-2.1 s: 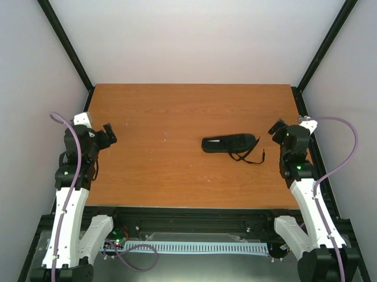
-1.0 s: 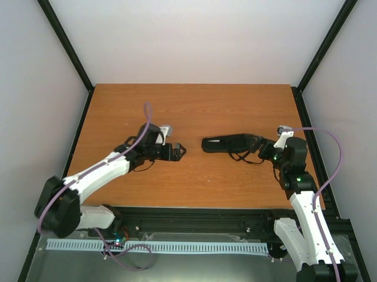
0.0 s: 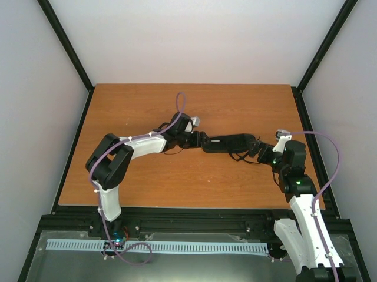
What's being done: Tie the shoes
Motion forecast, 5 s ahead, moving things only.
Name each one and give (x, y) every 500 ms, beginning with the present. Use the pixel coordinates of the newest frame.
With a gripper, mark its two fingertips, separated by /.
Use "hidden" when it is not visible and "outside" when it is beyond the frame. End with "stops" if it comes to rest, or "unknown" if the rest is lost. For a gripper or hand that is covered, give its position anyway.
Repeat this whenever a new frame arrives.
black canvas shoe: (229, 143) (223, 144) (206, 145) (194, 148) (195, 156) (199, 162) (202, 165) stops
black shoelace: (244, 155) (239, 155) (225, 155) (214, 158) (212, 163) (216, 167) (220, 168) (219, 169) (219, 169) (219, 169) (219, 165)
robot's left gripper: (199, 143)/(211, 142) (207, 140)/(209, 139) (183, 137)/(185, 137) (170, 148)/(171, 148) (171, 154)/(173, 154) (181, 168)/(186, 167) (179, 162)/(194, 161) (173, 156)/(189, 154) (167, 155)/(186, 154) (165, 153)/(184, 154) (161, 153)/(180, 153)
robot's right gripper: (249, 141)/(268, 146) (249, 142)/(268, 147) (243, 148)/(260, 155) (221, 157)/(240, 161) (212, 156)/(231, 160) (214, 150)/(233, 154) (212, 154)/(226, 157) (198, 150)/(212, 150) (218, 152)/(236, 153) (220, 162)/(232, 162) (225, 162)/(226, 162)

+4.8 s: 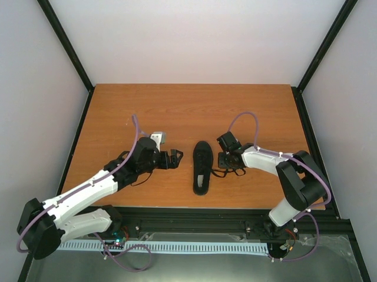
black shoelace: (219, 169) (220, 159) (219, 161) (221, 168) (222, 171) (223, 171) (223, 170) (222, 165) (220, 172) (220, 179) (221, 180)
robot's left gripper: (162, 152)/(182, 153) (165, 149)/(184, 151) (187, 146)/(201, 149) (175, 141)/(192, 145) (170, 143)/(189, 145) (167, 146)/(186, 147) stops
robot's right gripper: (222, 163)/(229, 163) (225, 140)/(225, 140) (226, 137)/(227, 137) (231, 167)/(246, 172) (230, 152)/(246, 157) (231, 158)/(243, 161) (235, 159)/(236, 159) (225, 135)/(225, 135) (219, 168)/(219, 168) (226, 176)/(241, 180) (231, 171)/(243, 173)

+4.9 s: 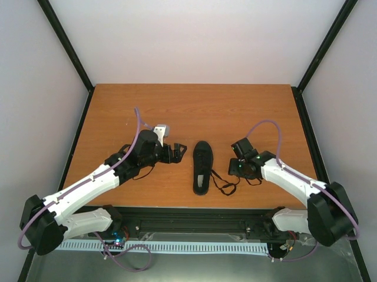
black shoelace: (221, 180) (221, 180) (221, 180) (220, 171) (219, 165) (218, 165) (214, 170) (210, 172) (209, 171) (209, 171) (208, 164)
robot's left gripper: (166, 145)/(185, 147) (168, 147)/(186, 150) (175, 145)/(192, 150) (198, 146)/(212, 155) (221, 148)/(230, 156) (230, 150)/(230, 151) (204, 149)/(204, 150) (195, 154)/(196, 154) (191, 148)/(191, 148) (191, 147)/(192, 147) (196, 150)/(196, 150)
robot's right gripper: (231, 169)/(243, 172) (233, 175)/(243, 177) (237, 171)/(237, 171) (228, 130)/(228, 130) (231, 127)/(231, 127) (232, 130)/(233, 130) (216, 141)/(227, 144) (223, 167)/(240, 171) (230, 187)/(241, 190) (230, 188)/(236, 189) (227, 157)/(227, 157)

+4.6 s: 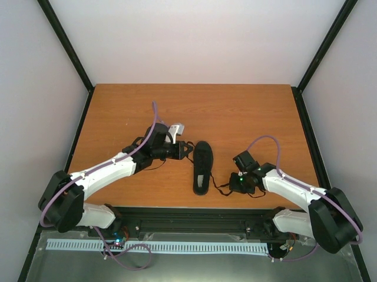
black shoelace: (209, 171) (208, 162) (207, 152) (206, 144) (203, 146) (203, 147) (207, 148) (209, 147) (213, 154) (215, 166) (219, 176)
robot's left gripper: (192, 148)/(192, 148) (197, 152)/(197, 152) (202, 149)/(202, 149) (196, 136)/(196, 136) (184, 137)/(185, 137) (183, 143)/(184, 143) (206, 149)/(208, 150) (214, 149)/(217, 150) (209, 153)/(213, 154) (205, 153)/(212, 156) (180, 137)/(197, 139)
robot's right gripper: (233, 187)/(233, 187) (223, 145)/(224, 145) (217, 134)/(217, 134) (217, 127)/(217, 127) (217, 128)/(217, 128) (216, 129)/(216, 129) (216, 129)/(216, 129) (216, 127)/(216, 127) (217, 128)/(217, 128) (228, 144)/(228, 144) (233, 181)/(245, 188)

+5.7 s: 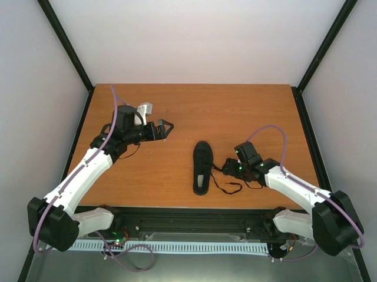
black shoelace: (220, 177) (220, 177) (220, 177) (216, 168) (216, 168) (216, 167) (214, 166) (213, 166) (213, 166) (211, 160) (209, 150)
robot's left gripper: (155, 128)/(172, 126) (156, 133)/(173, 132) (160, 136)/(176, 137) (195, 143)/(207, 149) (208, 140)/(216, 143) (217, 142)/(218, 142) (202, 142)/(203, 142) (197, 144)/(198, 144) (200, 147)/(200, 147) (203, 152)/(203, 152) (208, 150)/(209, 151)
robot's right gripper: (223, 167)/(238, 172) (220, 166)/(230, 170) (223, 166)/(223, 166) (214, 129)/(214, 130) (213, 131)/(213, 131) (215, 131)/(215, 132) (219, 143)/(236, 148) (228, 177)/(245, 183) (232, 186)/(241, 189) (228, 158)/(228, 158) (214, 129)/(214, 129)

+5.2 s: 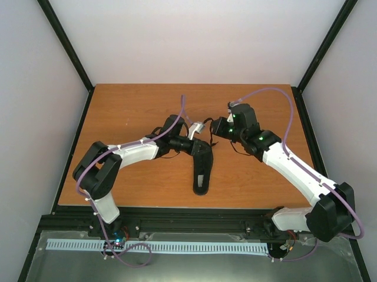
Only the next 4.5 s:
black shoelace: (208, 145) (208, 144) (208, 143) (208, 143) (207, 144) (204, 147) (204, 150) (205, 152) stops
robot's left gripper: (209, 149)/(210, 150) (209, 148)/(211, 149) (211, 149)/(215, 151) (210, 149)/(215, 151) (212, 149)/(213, 149) (207, 153)/(207, 153) (205, 154)/(205, 154) (204, 155)/(205, 155) (205, 157)/(206, 157) (205, 161)/(205, 161)
robot's right gripper: (212, 123)/(212, 124) (210, 121)/(210, 121) (211, 121)/(211, 121) (211, 121)/(212, 121) (208, 122)/(208, 122) (204, 129)/(204, 129) (202, 136)/(210, 139) (207, 149)/(220, 149) (196, 143)/(203, 135) (190, 152)/(195, 143)

